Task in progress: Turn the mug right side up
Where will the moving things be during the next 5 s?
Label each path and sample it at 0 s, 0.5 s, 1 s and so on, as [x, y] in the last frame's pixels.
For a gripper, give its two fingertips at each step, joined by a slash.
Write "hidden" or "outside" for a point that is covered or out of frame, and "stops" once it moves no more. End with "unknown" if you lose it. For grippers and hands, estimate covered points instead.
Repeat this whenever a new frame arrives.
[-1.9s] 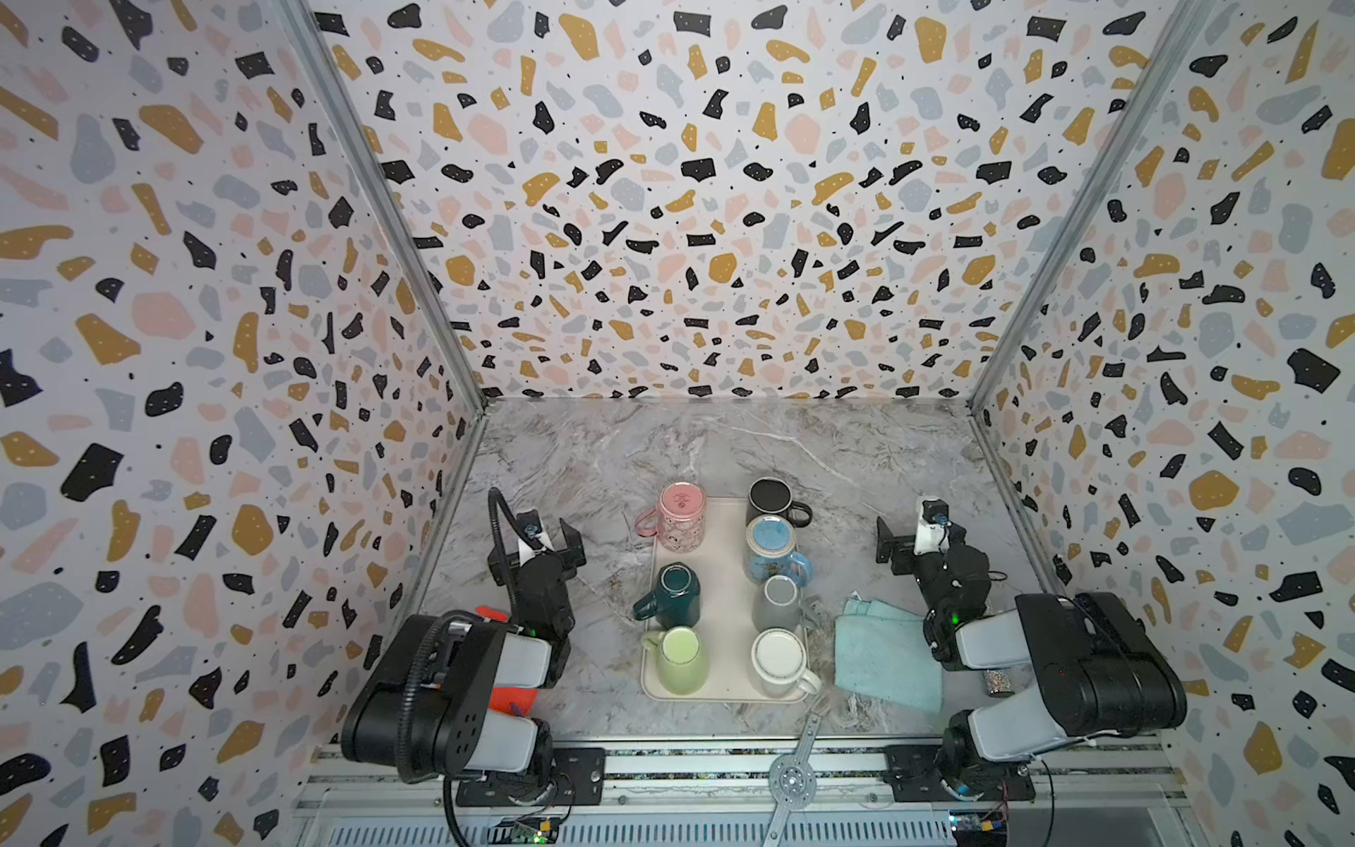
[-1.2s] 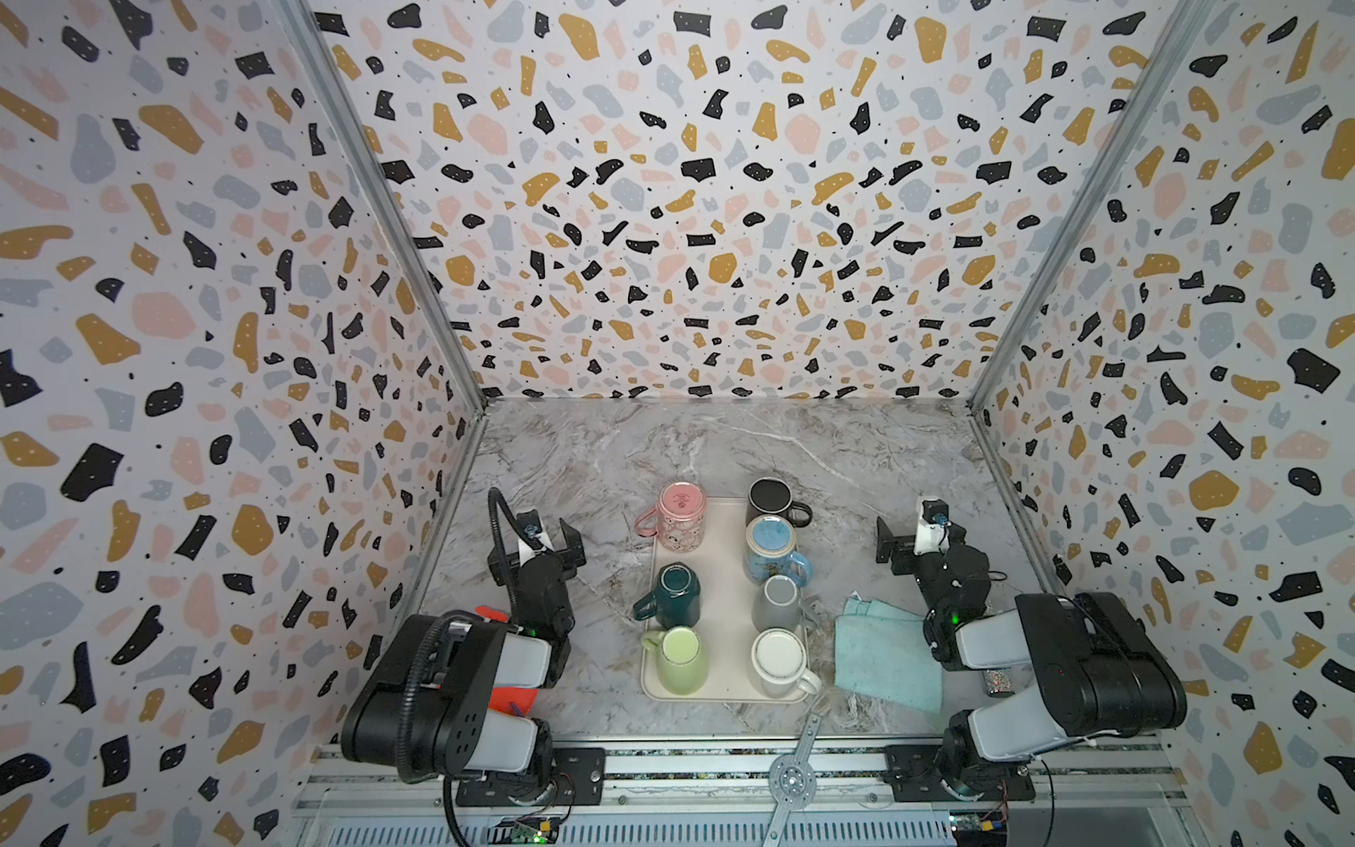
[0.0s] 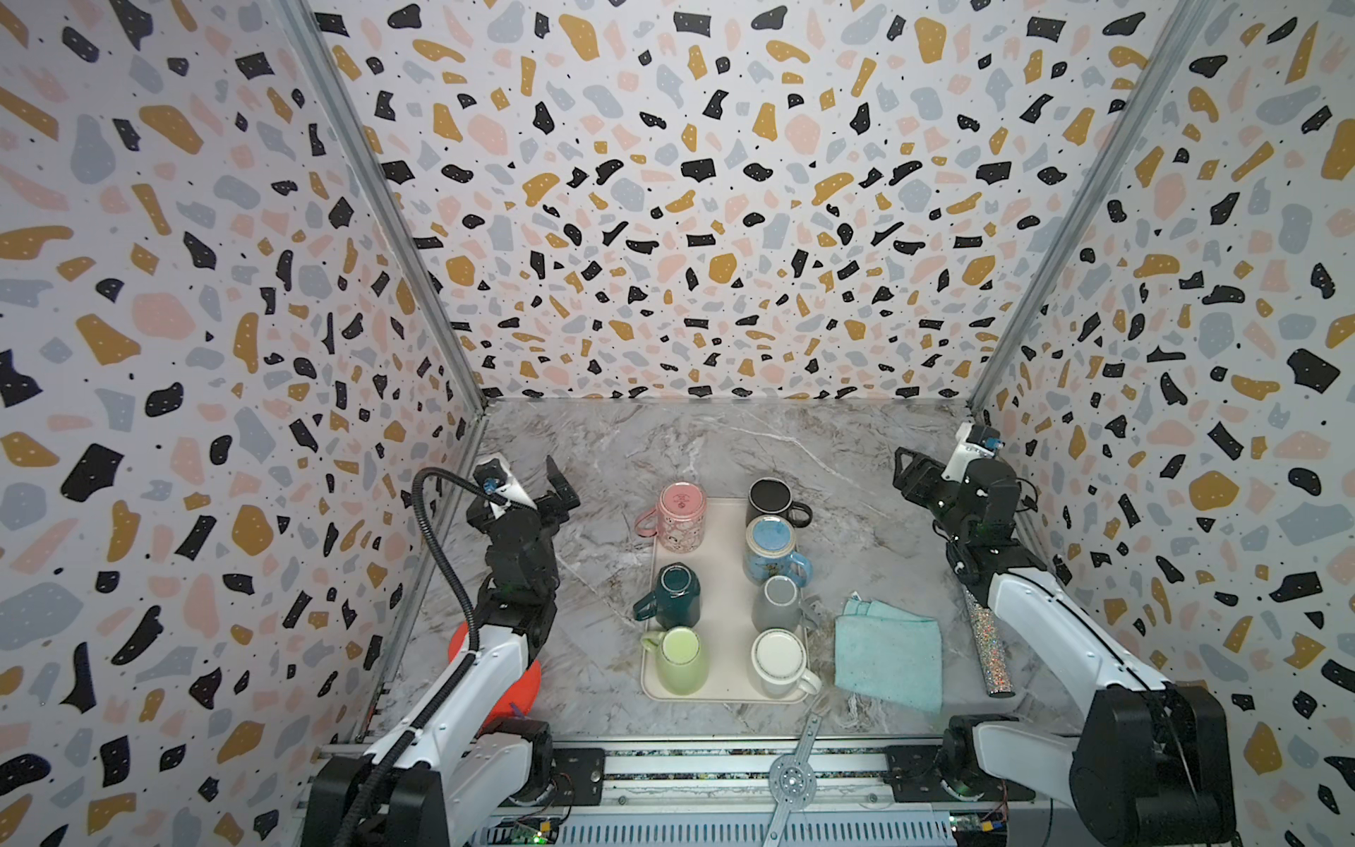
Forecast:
robot's left gripper: [489, 484]/[547, 460] [499, 472]/[555, 447] [505, 465]/[558, 438] stops
robot's right gripper: [898, 452]/[927, 465] [856, 484]/[854, 510] [821, 488]/[814, 514] [807, 489]/[800, 513] [806, 482]/[797, 511] [803, 489]/[794, 520] [800, 492]/[794, 517] [798, 494]/[793, 514] [793, 491]/[790, 501] [787, 478]/[785, 484] [786, 463]/[784, 468]

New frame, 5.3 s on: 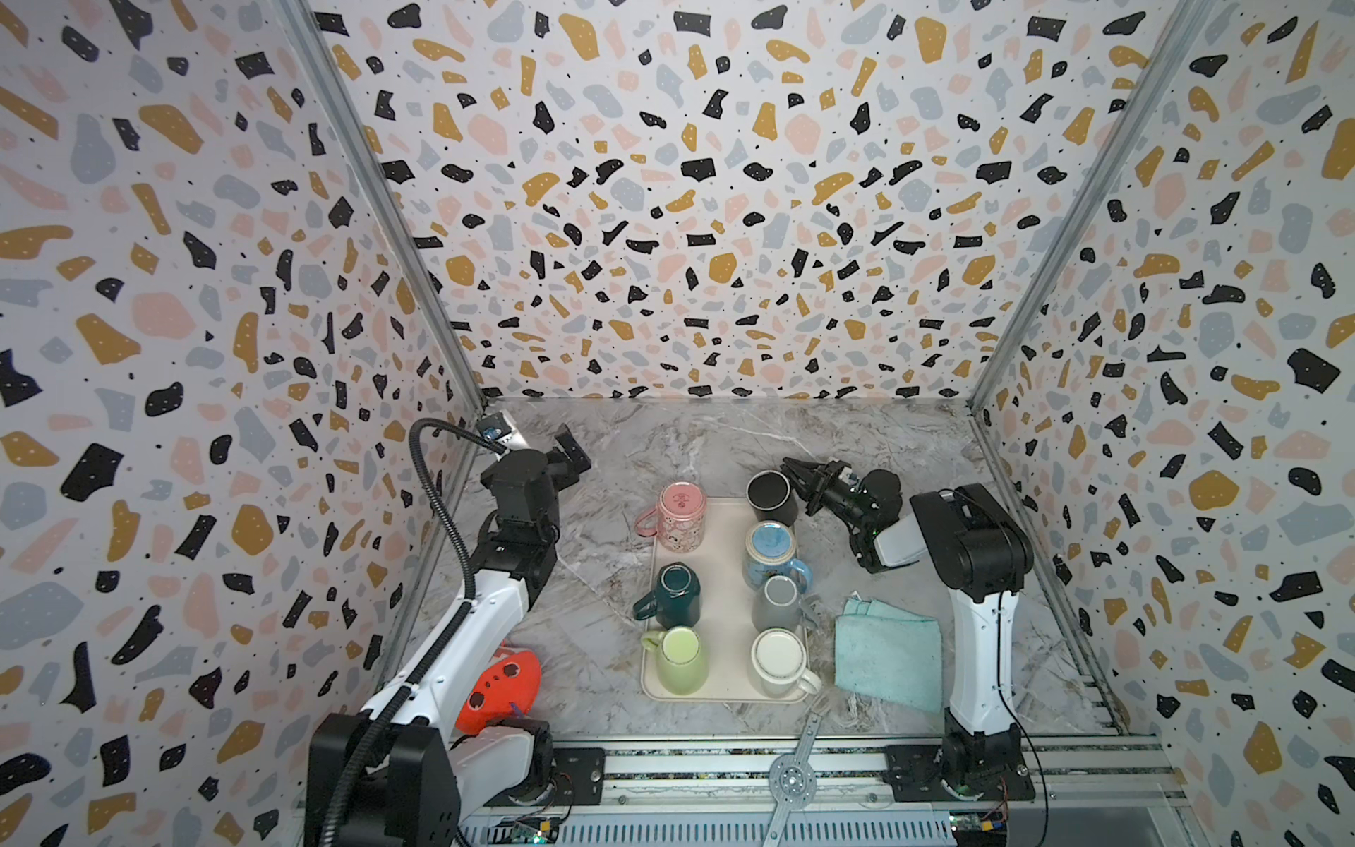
black mug: [773, 498] [771, 471] [767, 459] [767, 450] [771, 434] [788, 421] [786, 420] [779, 426] [772, 431] stops
robot's left gripper: [509, 454]/[562, 428] [518, 447]/[571, 423] [555, 388]/[604, 375] [597, 364]/[640, 362] [627, 356]/[661, 360] [660, 367]/[693, 382] [683, 383]/[715, 407] [711, 402]/[741, 430] [724, 416]/[750, 441] [726, 429]/[748, 450] [736, 440]/[748, 452]
robot's right gripper: [784, 459]/[782, 464] [773, 439]/[772, 444] [754, 414]/[756, 416] [728, 447]/[732, 445] [727, 460]/[731, 455] [743, 444]/[747, 439] [745, 437]/[749, 433] [739, 447]/[742, 442] [731, 453]/[734, 448] stops

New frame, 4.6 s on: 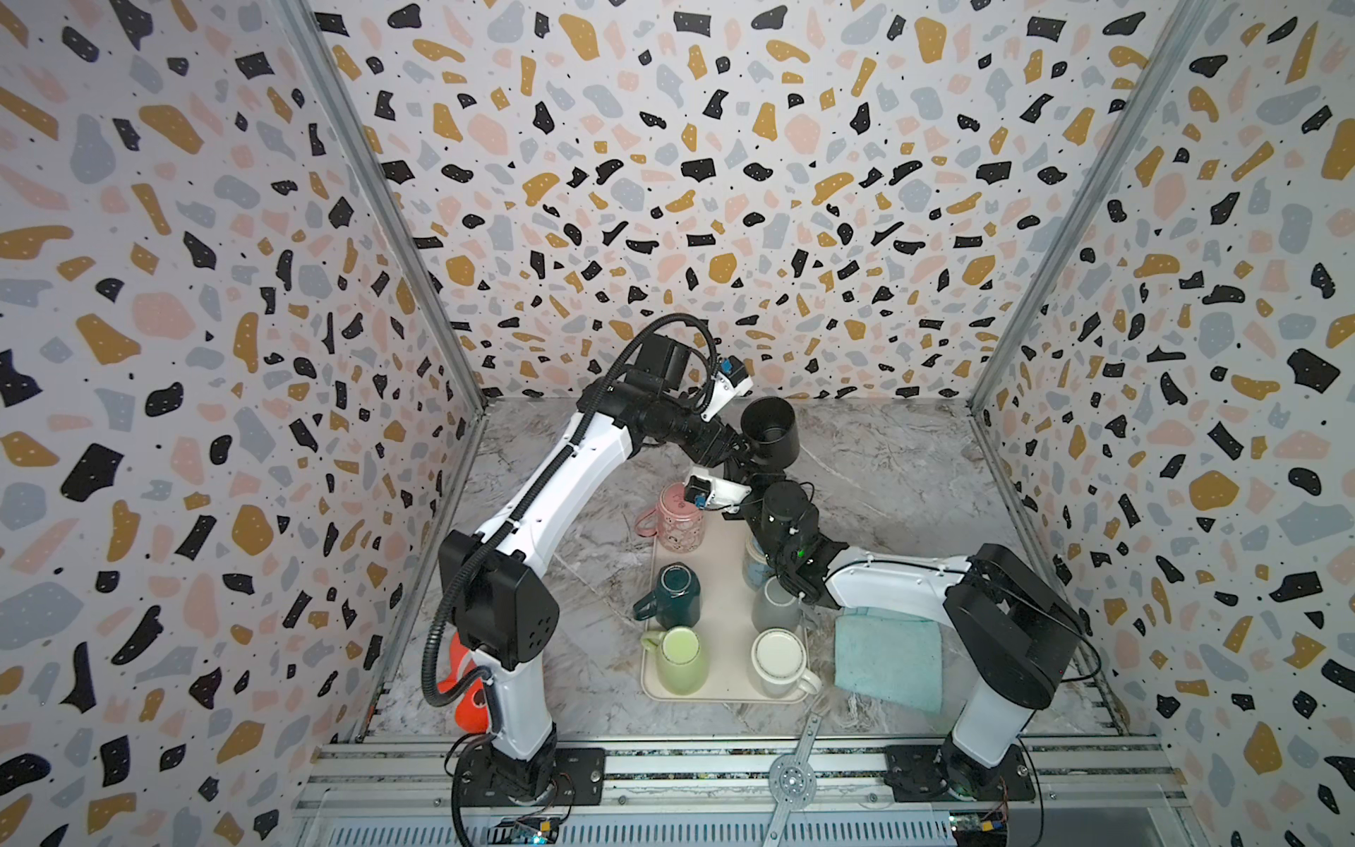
black mug: [766, 432] [764, 431] [757, 422] [751, 413] [719, 416] [657, 433] [616, 441] [608, 447] [603, 455] stops
robot's left gripper: [728, 431]/[748, 451] [738, 444]/[745, 452] [739, 443]/[744, 447] [736, 438]/[741, 442] [703, 419]/[709, 423] [642, 438]/[648, 440] [613, 462]/[620, 462] [606, 466]/[613, 466] [598, 476]/[604, 476] stops
robot's right gripper: [727, 455]/[730, 450] [724, 454]/[727, 449] [725, 453]/[728, 448] [723, 456]/[731, 444] [743, 438]/[756, 424] [774, 439]/[791, 426] [785, 450]/[804, 439] [790, 459]/[810, 448] stops

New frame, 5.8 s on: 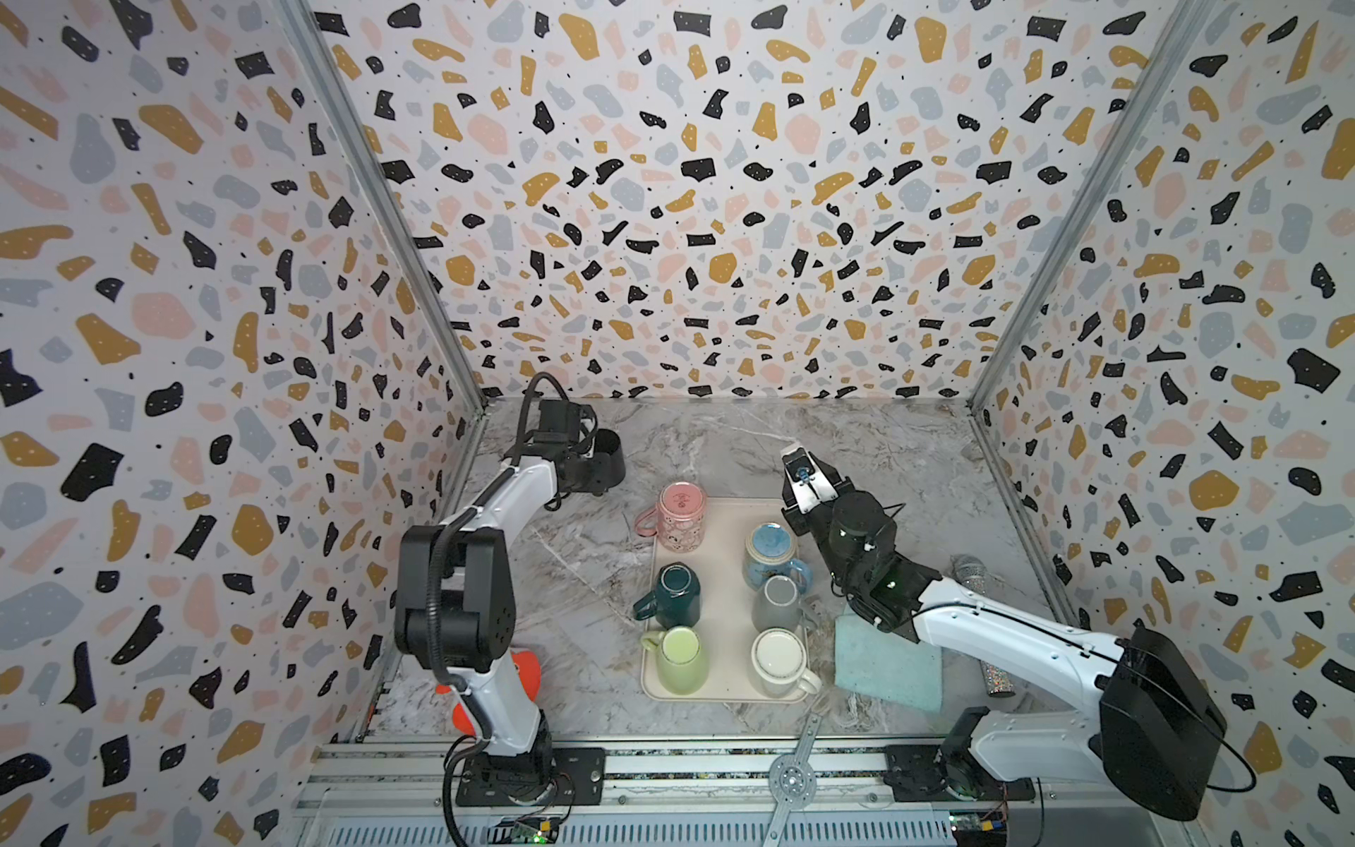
robot's right gripper: [787, 467]/[809, 456] [811, 448]/[845, 448] [802, 541]/[818, 573] [806, 549]/[810, 592] [805, 544]/[806, 588] [806, 540]/[806, 584] [812, 530]/[807, 569] [813, 527]/[805, 564] [804, 537]/[797, 574] [800, 541]/[795, 574] [795, 541]/[792, 561]

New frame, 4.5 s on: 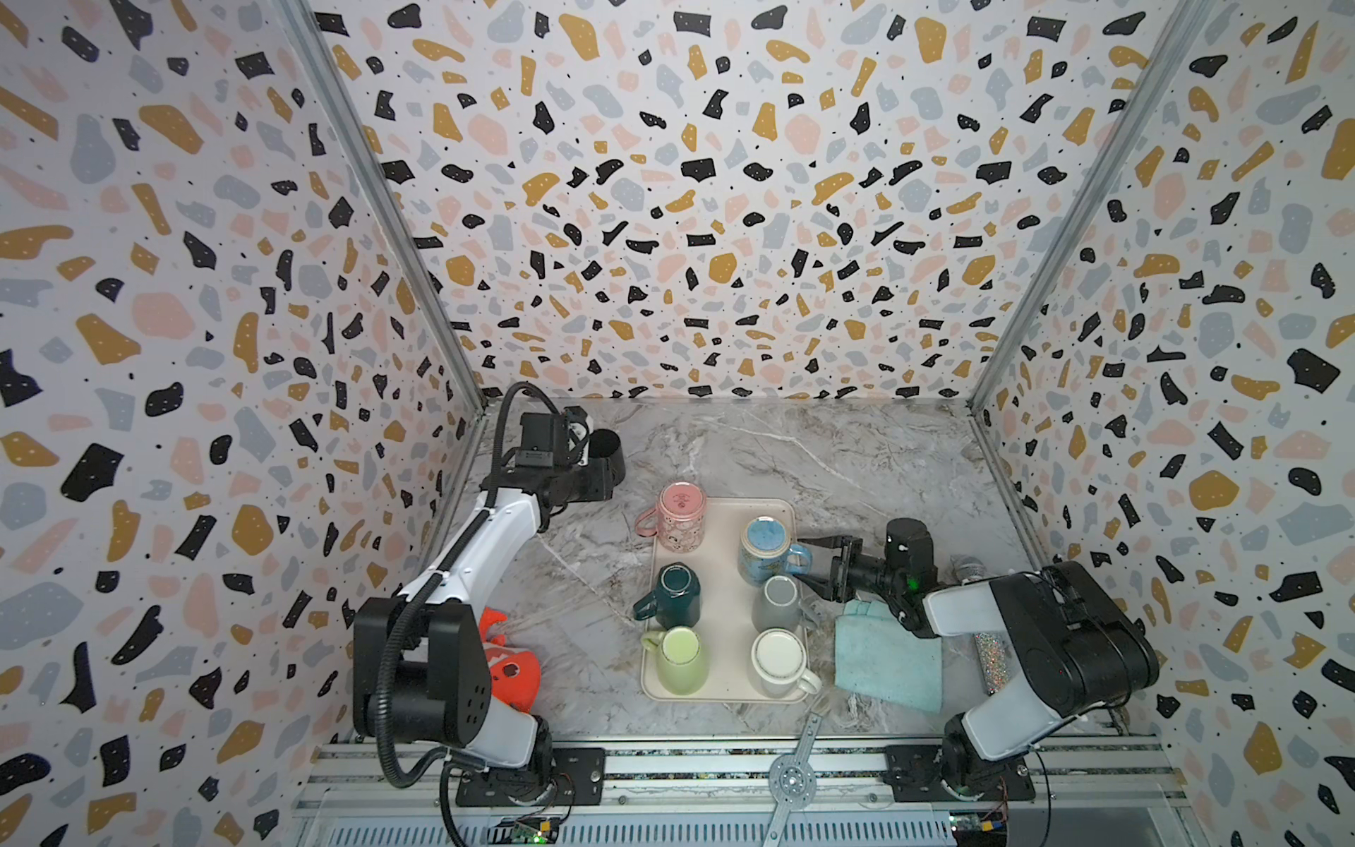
light blue mug with yellow interior: [769, 551] [769, 549] [769, 548] [768, 543] [765, 526] [763, 517] [763, 492] [767, 456] [775, 448] [771, 435] [771, 427]
robot's left gripper: [590, 478]/[617, 477] [589, 483]/[616, 481] [589, 485]/[616, 483] [588, 486]/[614, 484] [588, 486]/[614, 484] [588, 481]/[615, 480] [596, 457]/[622, 456] [624, 403]/[650, 406] [676, 380]/[700, 391] [715, 403]/[736, 424] [721, 423]/[739, 448]
robot's right gripper: [800, 541]/[795, 574] [795, 541]/[792, 561] [784, 522]/[782, 532] [777, 494]/[775, 502] [770, 475]/[768, 480] [760, 479]/[759, 483] [740, 463]/[742, 464] [722, 481]/[726, 477] [739, 476]/[743, 471] [739, 465]/[742, 460] [736, 456]/[740, 451]

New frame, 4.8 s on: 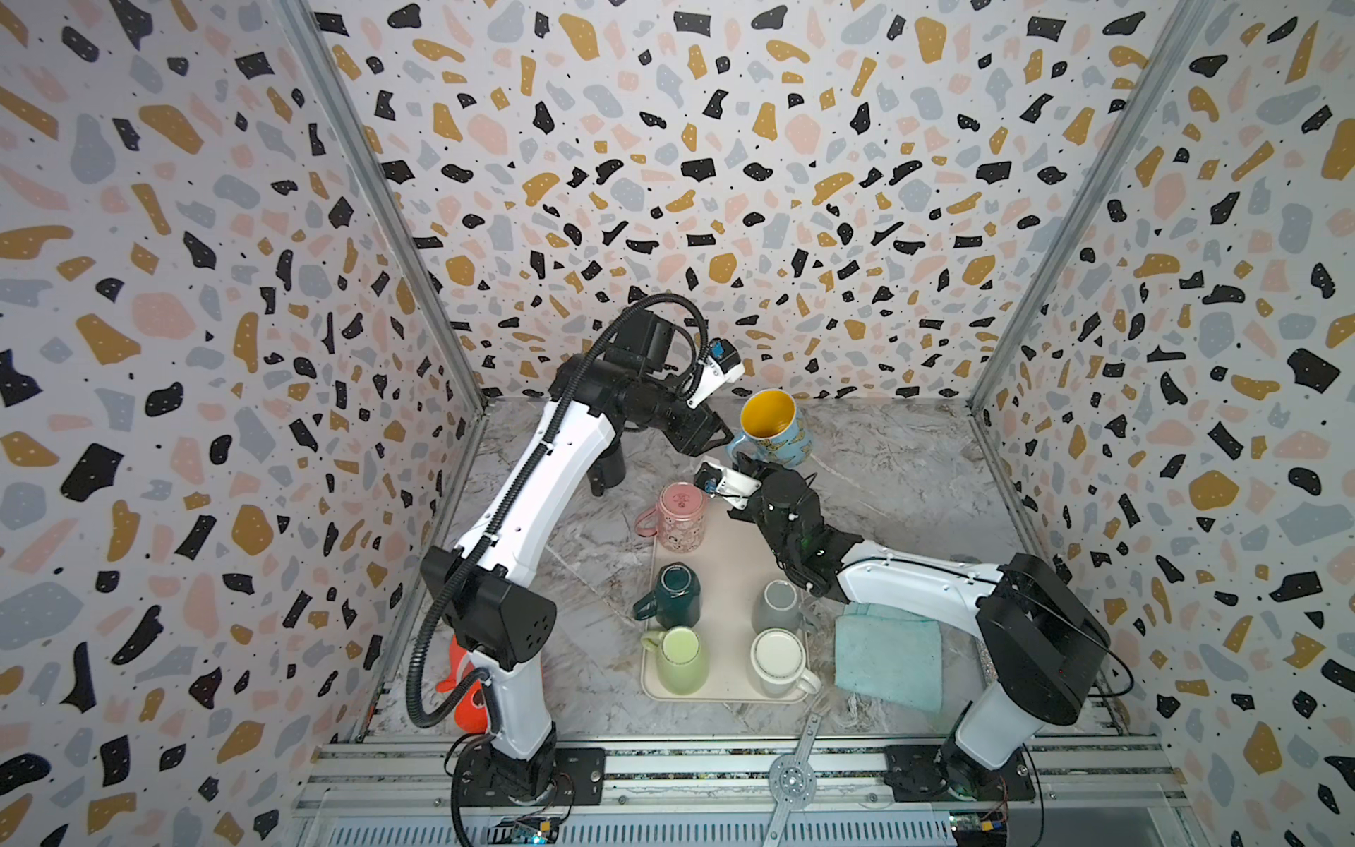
light blue mug with yellow interior: [771, 428] [771, 426] [766, 430] [764, 430] [764, 428] [766, 428] [761, 428] [738, 430] [709, 419] [684, 417] [664, 435]
robot's left gripper: [715, 417]/[734, 441] [727, 428]/[744, 453] [730, 432]/[746, 456] [731, 435]/[746, 455] [738, 442]/[742, 447] [741, 441]/[745, 447] [742, 441]/[747, 446] [712, 442]/[718, 446] [699, 429]/[705, 432] [673, 425]/[679, 428] [656, 444]/[663, 446]
robot's right gripper: [738, 458]/[741, 453] [735, 456]/[738, 451] [730, 459]/[734, 454] [729, 459]/[733, 454] [729, 458]/[732, 453] [730, 459]/[734, 454] [731, 464]/[738, 454] [756, 428]/[767, 419] [780, 434]/[791, 426] [799, 440]/[812, 434] [800, 450]/[813, 443]

